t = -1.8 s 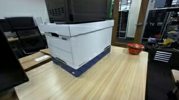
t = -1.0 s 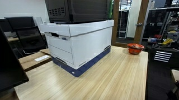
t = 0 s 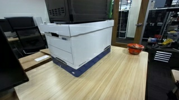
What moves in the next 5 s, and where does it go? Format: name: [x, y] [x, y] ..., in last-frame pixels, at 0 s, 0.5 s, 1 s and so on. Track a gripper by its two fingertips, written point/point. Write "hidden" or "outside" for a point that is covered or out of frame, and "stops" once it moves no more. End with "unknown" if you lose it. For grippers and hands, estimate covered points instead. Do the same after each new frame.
black microwave door: [91, 8] [91, 8] [91, 8] [91, 8] [91, 8] [91, 8] [91, 8] [91, 8] [91, 8] [93, 8] [95, 8]

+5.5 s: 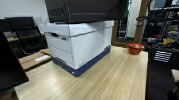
black microwave door: [98, 8] [99, 8] [101, 9] [102, 9] [101, 9] [101, 9] [102, 9] [102, 9] [102, 9] [103, 9] [106, 9]

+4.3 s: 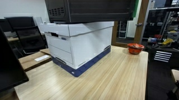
black microwave door: [102, 9] [105, 9] [108, 9] [111, 9] [115, 10] [116, 10] [116, 10] [114, 10] stops

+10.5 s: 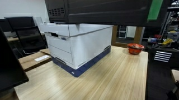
robot gripper: [137, 25]/[143, 23] [137, 25]/[142, 23] [137, 28]/[142, 25] [138, 31]/[143, 28] [139, 34]/[143, 30] [139, 39]/[143, 35] [139, 44]/[143, 40] [138, 48]/[142, 43] [138, 50]/[141, 45] [137, 52]/[140, 47] [136, 50]/[139, 46]

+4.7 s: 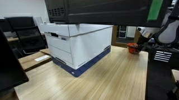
robot gripper: [136, 51]/[139, 47] [136, 50]/[138, 46] [136, 48]/[138, 45] [137, 46]/[139, 44] [137, 45]/[139, 43] [137, 42]/[141, 41] [138, 41]/[143, 41] [140, 43]/[147, 44] [143, 45]/[149, 48] [142, 46]/[147, 49] [141, 46]/[145, 50]

